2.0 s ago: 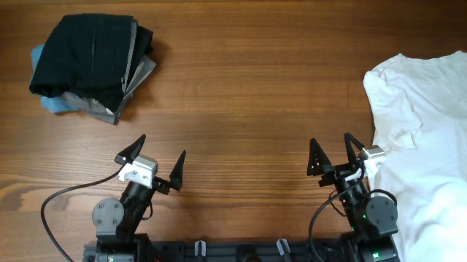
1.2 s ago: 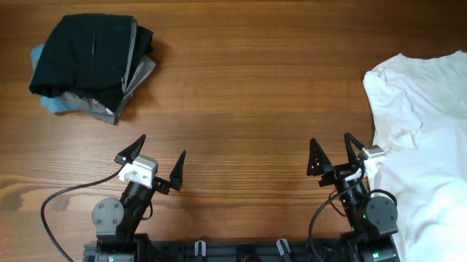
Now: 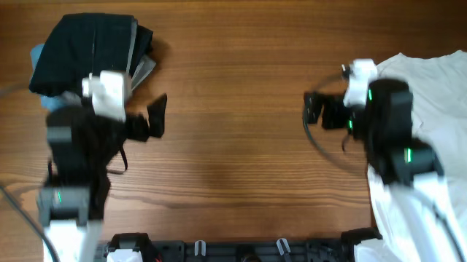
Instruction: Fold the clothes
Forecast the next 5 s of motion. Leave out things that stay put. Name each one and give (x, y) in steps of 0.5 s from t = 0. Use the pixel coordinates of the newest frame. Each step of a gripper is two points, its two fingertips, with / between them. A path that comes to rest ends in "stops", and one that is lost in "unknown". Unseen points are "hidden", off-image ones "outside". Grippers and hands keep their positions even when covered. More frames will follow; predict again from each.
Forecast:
white T-shirt: (434, 154) (434, 154) (439, 147) (341, 146) (286, 144) (276, 143) (278, 145) (281, 148) stops
robot's left gripper: (120, 91)/(163, 99) (138, 76)/(175, 82) (138, 78)/(175, 85) (119, 74)/(159, 77) (157, 60)/(193, 69) (196, 78)/(220, 84) (219, 92)/(219, 92) (237, 116)/(253, 128) (229, 115)/(240, 118) (234, 116)/(234, 116) (181, 79)/(195, 79)
robot's right gripper: (305, 93)/(343, 91) (413, 81)/(437, 103) (405, 95)/(406, 95) (256, 45)/(259, 45) (264, 55)/(297, 52) (304, 82)/(336, 95) (299, 89)/(329, 102) stops

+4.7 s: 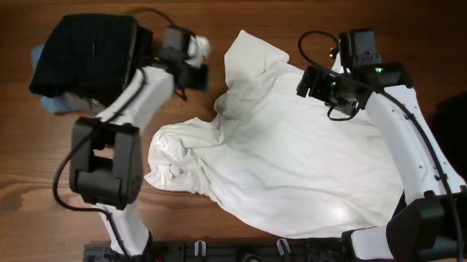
white T-shirt: (286, 148) (282, 146) (279, 144) (276, 142) (280, 138) (299, 120) (304, 118) stops
robot's left gripper: (205, 78)/(205, 78) (201, 109)/(216, 113) (194, 95)/(194, 95) (153, 77)/(174, 76) (181, 80)/(204, 83) (181, 78)/(205, 81) (180, 101)/(209, 104) (183, 158)/(183, 158) (169, 118)/(195, 112) (192, 86)/(205, 87) (211, 89)/(214, 90)
robot's right gripper: (298, 87)/(330, 100) (298, 85)/(329, 98) (298, 85)/(329, 98) (339, 80)/(366, 97) (392, 125)/(407, 143) (418, 65)/(418, 66) (416, 45)/(432, 70) (351, 47)/(374, 66) (350, 49)/(376, 66) (343, 69)/(368, 86) (335, 92)/(357, 107)

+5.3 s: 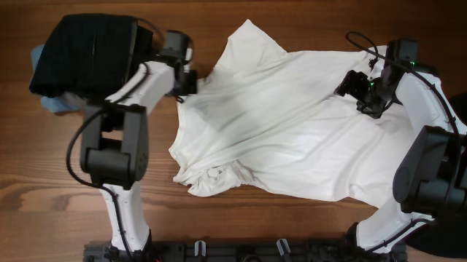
white T-shirt: (304, 120) (290, 116) (290, 116) (287, 115) (281, 114) (279, 114) (273, 114) (267, 114) stops
robot's left gripper: (187, 88)/(187, 88) (149, 88)/(172, 84) (198, 86)/(199, 86) (200, 49)/(204, 49) (172, 15)/(193, 12) (141, 75)/(159, 71) (154, 135)/(173, 130) (132, 104)/(133, 103) (131, 122)/(150, 114) (163, 154)/(175, 152) (167, 150)/(188, 146)
robot's right gripper: (335, 92)/(357, 107) (337, 92)/(359, 108) (342, 81)/(367, 97) (343, 80)/(367, 97) (350, 95)/(375, 113) (353, 104)/(383, 126) (349, 106)/(378, 127) (351, 100)/(379, 121) (349, 107)/(378, 128) stops

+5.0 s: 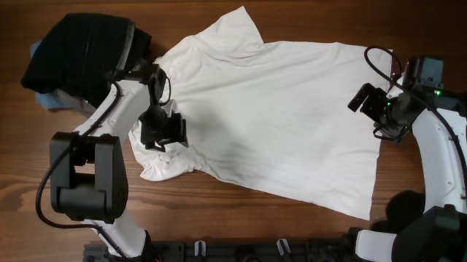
robot's left gripper: (167, 150)/(188, 146) (187, 157)/(187, 157) (217, 126)/(217, 126) (178, 129)/(203, 132) (167, 129)/(184, 127) (175, 147)/(175, 147) (179, 128)/(194, 129) (175, 129)/(191, 129) (195, 143)/(195, 143) (189, 174)/(189, 174) (158, 141)/(179, 139)

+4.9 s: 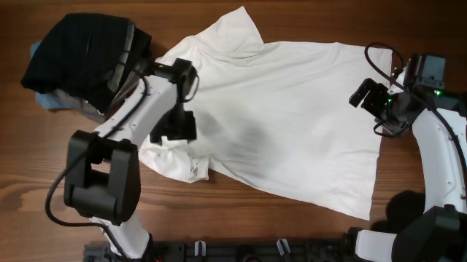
white T-shirt: (265, 114) (265, 114) (266, 113) (267, 112) (267, 112) (268, 110) (269, 108) (271, 106) (277, 104) stops
robot's left gripper: (164, 145)/(187, 144) (167, 152)/(176, 152) (170, 116)/(170, 116) (162, 114)/(162, 114) (162, 114)/(162, 114) (162, 114)/(162, 114) (161, 107)/(161, 107) (162, 105)/(162, 105) (167, 98)/(168, 98) (163, 98)/(175, 96) (175, 114)/(194, 112)
robot's right gripper: (351, 98)/(380, 119) (351, 99)/(380, 119) (354, 100)/(380, 120) (351, 160)/(372, 189) (357, 182)/(372, 214) (360, 195)/(360, 195) (379, 138)/(392, 157) (386, 97)/(386, 97) (388, 73)/(388, 73) (408, 28)/(416, 42) (369, 107)/(382, 124)

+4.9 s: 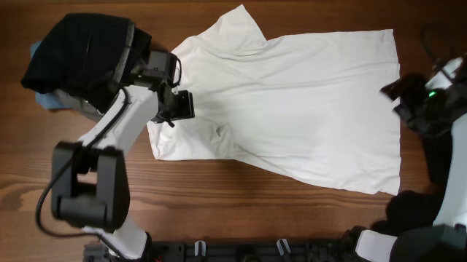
white T-shirt: (279, 103) (279, 103) (279, 103) (279, 103) (280, 103) (280, 102) (280, 100) (277, 93) (274, 86) stops
robot's left gripper: (171, 113)/(191, 111) (185, 119)/(186, 119) (183, 113)/(183, 113) (183, 114)/(183, 114) (182, 114)/(182, 114) (178, 103)/(178, 103) (178, 103)/(178, 103) (173, 84)/(173, 84) (173, 75)/(174, 75) stops
robot's right gripper: (382, 89)/(395, 107) (343, 160)/(356, 180) (384, 174)/(393, 198) (384, 186)/(389, 199) (394, 194)/(394, 194) (387, 180)/(395, 197) (388, 187)/(388, 187) (388, 147)/(388, 147) (400, 126)/(400, 127) (400, 111)/(400, 112) (388, 102)/(389, 104)

